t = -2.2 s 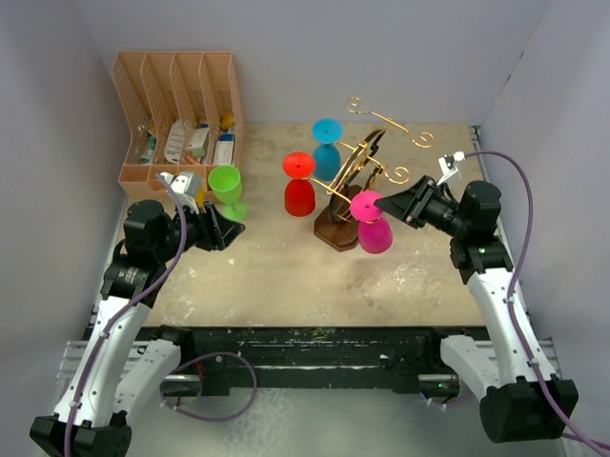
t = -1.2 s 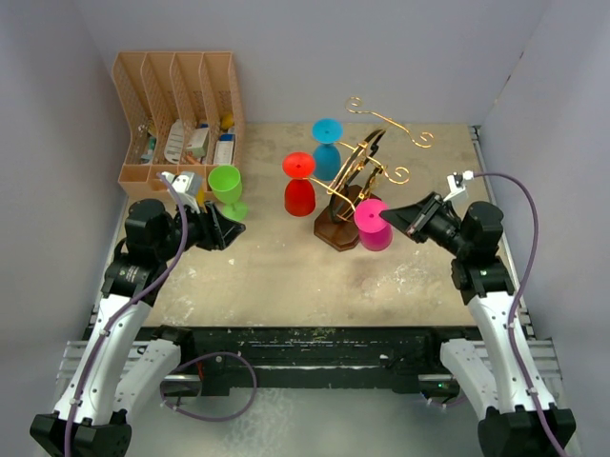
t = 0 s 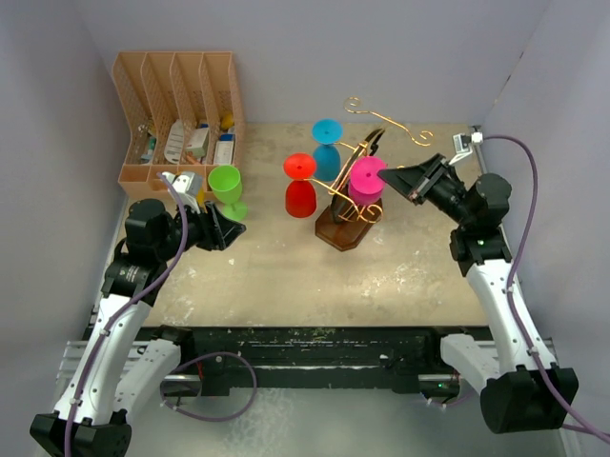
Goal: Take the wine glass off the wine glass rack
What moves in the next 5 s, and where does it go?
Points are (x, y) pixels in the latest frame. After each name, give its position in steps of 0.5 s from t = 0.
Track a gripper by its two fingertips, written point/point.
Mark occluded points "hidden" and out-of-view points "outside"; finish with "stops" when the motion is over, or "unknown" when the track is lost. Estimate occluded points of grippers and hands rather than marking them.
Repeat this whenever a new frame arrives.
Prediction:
pink wine glass: (367, 183) (375, 151) (346, 149) (324, 202) (306, 233) (285, 255) (273, 269) (268, 270) (262, 270) (258, 261) (246, 245)
robot's left gripper: (231, 222)/(244, 225) (231, 222)/(244, 226) (233, 224)/(244, 226) (232, 232)/(239, 231) (230, 213)/(240, 208) (233, 228)/(244, 222) (234, 245)/(244, 241) (237, 255)/(246, 252) (242, 256)/(242, 256) (237, 251)/(237, 251) (223, 237)/(223, 237)
robot's right gripper: (380, 171)/(380, 171) (390, 142)/(390, 142) (363, 170)/(363, 170) (304, 252)/(304, 252) (311, 272)/(311, 272) (296, 298)/(296, 298) (294, 303)/(294, 303) (290, 303)/(290, 303) (283, 304)/(283, 304) (294, 300)/(289, 298) (296, 293)/(294, 285)

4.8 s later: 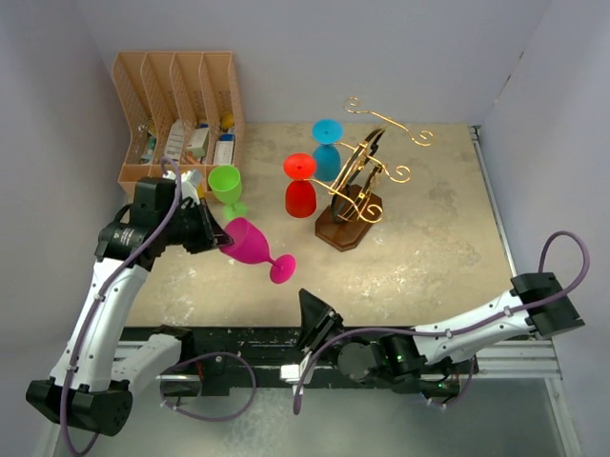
pink wine glass: (254, 248) (228, 240) (198, 234) (185, 228) (180, 222) stops
robot's left gripper: (232, 240)/(232, 240) (207, 233)/(207, 233) (180, 231)/(180, 231) (161, 224)/(161, 224) (157, 218)/(157, 218) (158, 223)/(165, 219) (144, 222)/(167, 208) (165, 198)/(186, 191) (196, 220)/(213, 217) stops
robot's right gripper: (303, 297)/(299, 293) (275, 246)/(284, 232) (316, 220)/(329, 206) (329, 217)/(342, 204) (347, 212)/(360, 200) (350, 211)/(364, 199) (343, 213)/(356, 201) (323, 134)/(339, 125) (298, 144)/(305, 146) (308, 150)/(317, 152) (309, 162)/(319, 165)

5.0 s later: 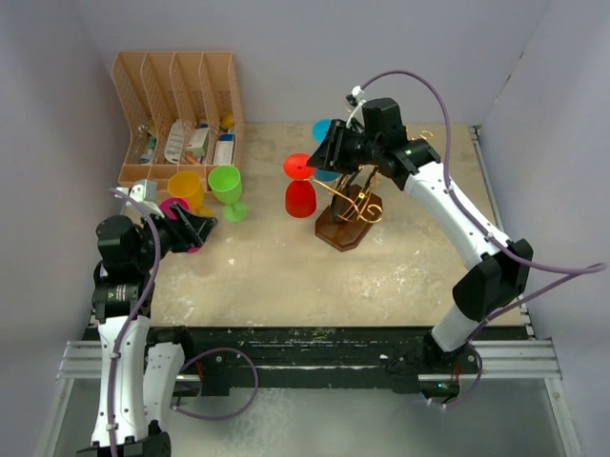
robot's right gripper: (308, 163)/(318, 166) (306, 166)/(316, 168) (301, 160)/(309, 162) (298, 160)/(305, 162) (307, 162)/(315, 164) (305, 167)/(313, 169) (302, 172)/(310, 174) (294, 171)/(302, 172) (293, 167)/(300, 169) (311, 163)/(319, 165) (304, 172)/(312, 174)

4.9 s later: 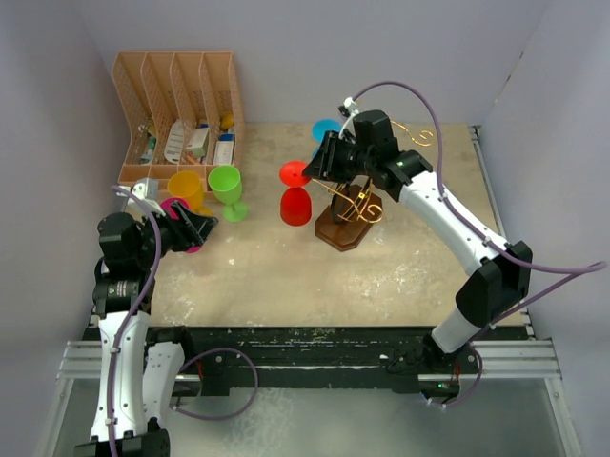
red wine glass: (295, 195) (291, 192) (292, 186) (296, 185) (291, 184) (297, 188) (302, 194) (293, 192) (289, 190) (294, 187) (297, 180)
robot's right gripper: (304, 173)/(312, 174) (298, 169)/(305, 170) (293, 170)/(300, 172) (294, 168)/(300, 170) (306, 162)/(314, 164) (308, 166)/(317, 169) (303, 168)/(311, 170) (297, 167)/(304, 170) (294, 166)/(301, 169) (294, 163)/(300, 165) (296, 162)/(296, 162)

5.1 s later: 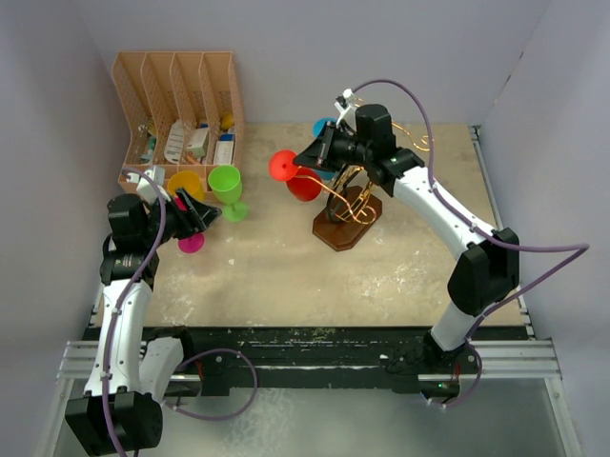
red wine glass: (297, 178) (295, 180) (307, 174) (317, 160) (317, 133) (295, 166) (295, 226) (287, 238) (257, 252) (255, 251) (252, 251)
robot's left gripper: (203, 214)/(219, 210) (203, 214)/(219, 210) (203, 214)/(219, 210) (203, 214)/(219, 210) (203, 214)/(219, 210) (199, 218)/(216, 214) (197, 212)/(213, 208) (212, 227)/(223, 220) (212, 235)/(224, 230) (212, 243)/(225, 238) (213, 241)/(225, 236)
robot's right gripper: (295, 161)/(295, 161) (297, 162)/(297, 162) (313, 156)/(313, 156) (322, 146)/(322, 146) (315, 132)/(315, 132) (300, 196)/(300, 196) (289, 277)/(289, 277) (288, 287)/(288, 287) (274, 290)/(274, 290) (270, 290)/(270, 290) (267, 291)/(267, 291)

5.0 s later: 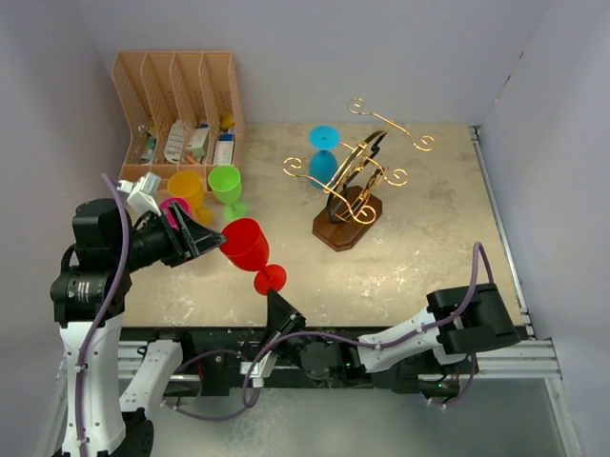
red wine glass: (252, 251) (245, 258) (250, 251) (242, 227) (226, 214) (219, 214) (220, 215) stops
robot's left gripper: (213, 241)/(225, 236) (219, 243)/(223, 242) (221, 240)/(221, 240) (216, 215)/(216, 215) (206, 201)/(206, 201) (198, 205)/(198, 205) (200, 202)/(200, 202) (199, 207)/(206, 207) (194, 203)/(209, 202) (179, 194)/(195, 192) (180, 195)/(196, 192)
robot's right gripper: (267, 291)/(267, 291) (262, 294)/(262, 294) (270, 290)/(267, 289) (289, 283)/(289, 277) (303, 252)/(308, 244) (352, 200)/(363, 193) (342, 207)/(353, 199) (347, 205)/(358, 197) (344, 208)/(354, 200) (331, 171)/(346, 161) (355, 73)/(364, 73)

